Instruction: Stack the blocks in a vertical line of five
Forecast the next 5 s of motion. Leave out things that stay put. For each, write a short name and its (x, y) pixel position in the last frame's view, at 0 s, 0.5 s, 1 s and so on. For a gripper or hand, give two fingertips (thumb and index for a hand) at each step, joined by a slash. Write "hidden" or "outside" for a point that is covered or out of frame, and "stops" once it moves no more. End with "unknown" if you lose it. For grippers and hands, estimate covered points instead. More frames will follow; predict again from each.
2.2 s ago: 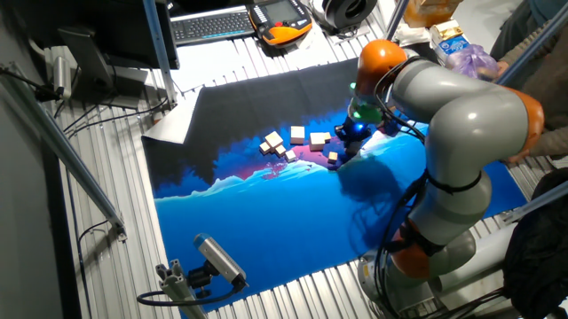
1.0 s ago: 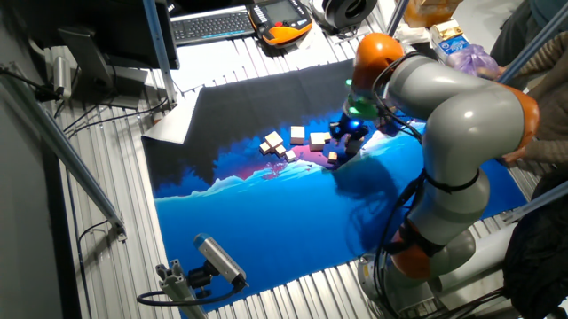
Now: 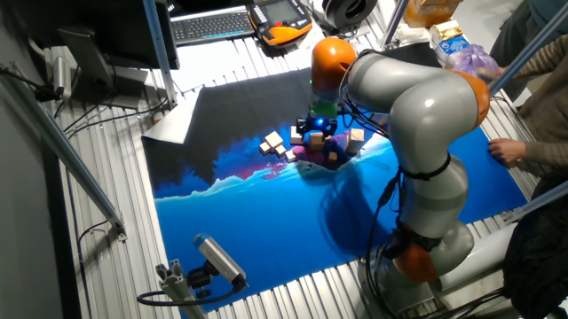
large wooden cube: (317, 141) (317, 141) (317, 141) (317, 141) (317, 141) (317, 141) (319, 141) (328, 140) (342, 139) (349, 139) (355, 137)
large wooden cube: (356, 138) (356, 138) (356, 138) (356, 138) (356, 138) (356, 138) (356, 138) (356, 138) (356, 138) (351, 140) (340, 144)
large wooden cube: (352, 147) (352, 147) (352, 147) (352, 147) (352, 147) (352, 147) (352, 147) (352, 147) (352, 147) (348, 149) (338, 153)
hand on the left: (494, 140)/(488, 145) (494, 140)/(488, 145) (494, 140)/(488, 145) (494, 140)/(488, 145) (494, 140)/(488, 145) (494, 140)/(488, 145) (491, 138)/(484, 144) (458, 131)/(447, 141) (379, 133)/(372, 148) (354, 141)/(349, 154) (345, 148)/(338, 159)
gripper: (303, 138)/(321, 139) (305, 138)/(322, 138) (306, 139)/(323, 139) (309, 139)/(326, 139) (309, 140)/(326, 139) (310, 140)/(323, 140) (311, 139)/(323, 139) (325, 139)/(337, 139) (337, 139)/(349, 139) stops

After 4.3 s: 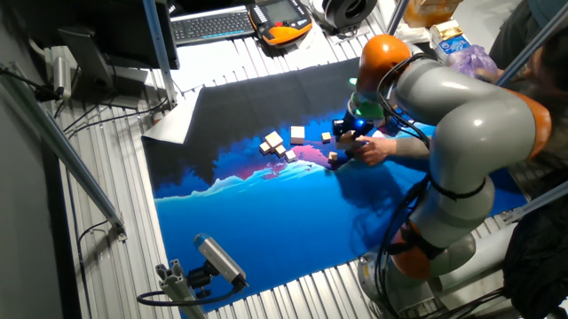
large wooden cube: (347, 140) (353, 138) (359, 136) (361, 135) (352, 133) (351, 132) (342, 133) (335, 132) (337, 132) (336, 135) (333, 137)
large wooden cube: (356, 138) (345, 143) (334, 147) (325, 151) (325, 151) (325, 151) (327, 150) stops
large wooden cube: (352, 147) (342, 152) (331, 156) (323, 159) stops
small wooden cube: (333, 158) hidden hidden hidden (332, 145) (329, 141) (329, 141) (329, 141) (329, 141) (329, 141) hidden
hand on the left: (358, 138)/(353, 152) (348, 146)/(342, 157) (339, 153)/(332, 162) (335, 155)/(327, 162) (337, 141)/(333, 150) (335, 149)/(324, 159) (333, 156)/(318, 165) (332, 155)/(318, 162) (353, 153)/(341, 160) (403, 146)/(397, 154) (477, 141)/(469, 148)
gripper: (337, 139)/(350, 139) (337, 138)/(350, 140) (347, 135)/(360, 137) (353, 132)/(366, 135) (342, 130)/(354, 134) (343, 129)/(356, 131) (338, 130)/(351, 132) (324, 131)/(337, 134) (337, 129)/(349, 130) (332, 132)/(345, 134) (327, 135)/(339, 134)

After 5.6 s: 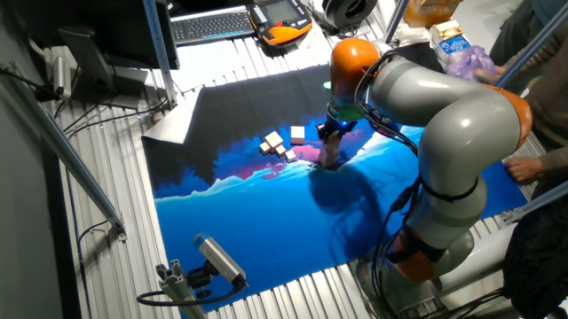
gripper: (325, 140)/(337, 138) (326, 144)/(338, 140) (327, 145)/(339, 141) (326, 145)/(339, 142) (326, 145)/(339, 142) (324, 144)/(342, 140) (326, 138)/(344, 134) (320, 133)/(332, 132) (325, 135)/(328, 135) (327, 135)/(327, 135) (316, 133)/(320, 133)

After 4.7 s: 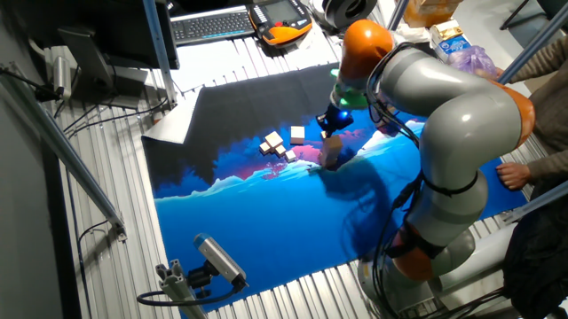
gripper: (325, 134)/(325, 134) (304, 133)/(313, 135) (282, 133)/(300, 138) (278, 131)/(296, 138) (278, 131)/(295, 139) (270, 127)/(286, 137) (266, 128)/(281, 139) (265, 131)/(279, 141) (266, 131)/(280, 141) stops

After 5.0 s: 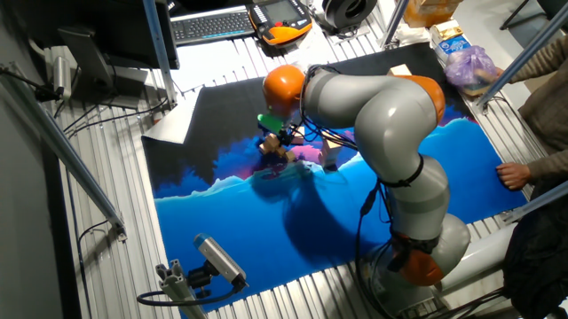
large wooden cube: (333, 144) (333, 144) (333, 144) (333, 144) (333, 144) (333, 144) (345, 139) (350, 140) stops
large wooden cube: (272, 143) (274, 141) (285, 136) (295, 131) (297, 129) (305, 131) (324, 124) (340, 119) (353, 116) (353, 118) (350, 119)
large wooden cube: (329, 152) (329, 152) (329, 152) (329, 152) (329, 152) (329, 152) (342, 149) (345, 149) stops
large wooden cube: (327, 160) (327, 160) (327, 160) (327, 160) (327, 160) (327, 160) (339, 157) stops
hand on the left: (502, 164)/(496, 168) (502, 164)/(496, 168) (489, 157)/(481, 163) (476, 149)/(466, 158) (385, 148)/(372, 160) (336, 154)/(321, 165) (349, 153)/(336, 161) (355, 152)/(339, 161) (357, 152)/(341, 161) (410, 151)/(397, 160) (475, 149)/(466, 157)
gripper: (267, 134)/(281, 144) (270, 135)/(282, 140) (281, 134)/(294, 139) (291, 128)/(304, 131) (290, 125)/(304, 128) (298, 126)/(313, 127) (317, 120)/(332, 120) (333, 115)/(347, 113) (345, 114)/(358, 112) (343, 117)/(356, 114) (340, 117)/(353, 114)

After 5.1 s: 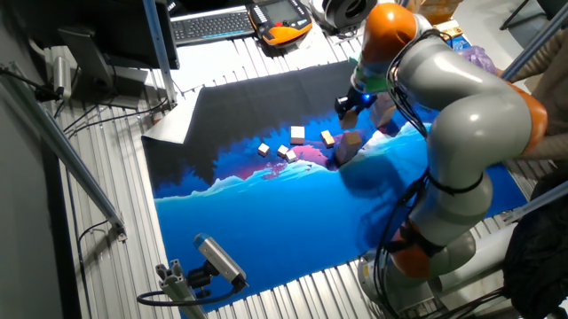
large wooden cube: (349, 120) (349, 120) (354, 127) (354, 131) stops
hand on the left: (488, 149)/(479, 157) (497, 159)/(492, 164) (501, 168)/(496, 174) (503, 170)/(498, 176) (503, 170)/(498, 176) (503, 170)/(498, 176) (503, 170)/(498, 176) (503, 170)/(497, 176) (502, 169)/(497, 176) stops
gripper: (340, 117)/(353, 114) (341, 117)/(354, 115) (344, 126)/(357, 124) (345, 129)/(358, 126) (346, 131)/(358, 128) (347, 131)/(359, 128) (347, 131)/(360, 128) (345, 131)/(362, 127) (346, 125)/(363, 122) (334, 119)/(352, 119) (321, 127)/(328, 127)

